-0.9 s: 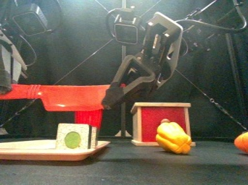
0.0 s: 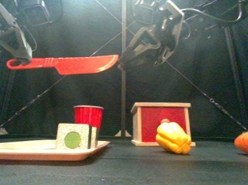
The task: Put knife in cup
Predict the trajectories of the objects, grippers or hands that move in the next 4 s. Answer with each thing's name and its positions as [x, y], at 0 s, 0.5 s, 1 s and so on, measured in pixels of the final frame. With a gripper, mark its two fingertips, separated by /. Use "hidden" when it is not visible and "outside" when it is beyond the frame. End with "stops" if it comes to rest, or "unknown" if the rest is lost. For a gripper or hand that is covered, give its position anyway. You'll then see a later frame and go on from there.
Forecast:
red plastic knife: [67, 64] [69, 60] [71, 59] [72, 71] [72, 82] [75, 88] [78, 95] [82, 114] [83, 114]
left gripper: [25, 63]/[28, 61] [36, 53]/[38, 51] [45, 47]/[47, 45] [52, 56]/[54, 54] [58, 65]/[60, 63] [62, 71]/[65, 69] [67, 78]/[69, 76] [66, 80]/[71, 78] [69, 72]/[73, 70]
right gripper: [121, 70]/[119, 66] [139, 68]/[136, 65] [153, 68]/[150, 63] [153, 68]/[150, 64] [153, 69]/[151, 65] stops

